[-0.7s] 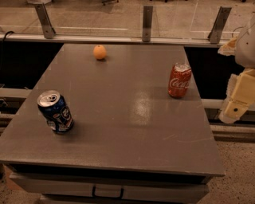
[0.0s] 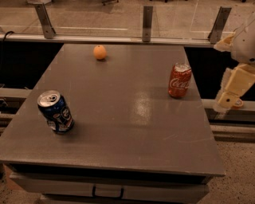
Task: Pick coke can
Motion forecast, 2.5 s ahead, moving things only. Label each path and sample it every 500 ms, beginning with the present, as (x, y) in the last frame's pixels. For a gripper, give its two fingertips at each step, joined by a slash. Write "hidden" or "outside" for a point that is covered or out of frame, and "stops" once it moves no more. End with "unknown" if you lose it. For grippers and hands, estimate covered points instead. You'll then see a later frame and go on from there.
red coke can: (180, 80) (180, 80) (180, 80) (177, 81) (170, 84) (162, 87)
robot gripper: (219, 109)/(215, 47) (204, 104)/(202, 50) (190, 100)/(189, 53) (177, 96)/(176, 58) (166, 95)/(164, 67) (155, 93)/(152, 76)

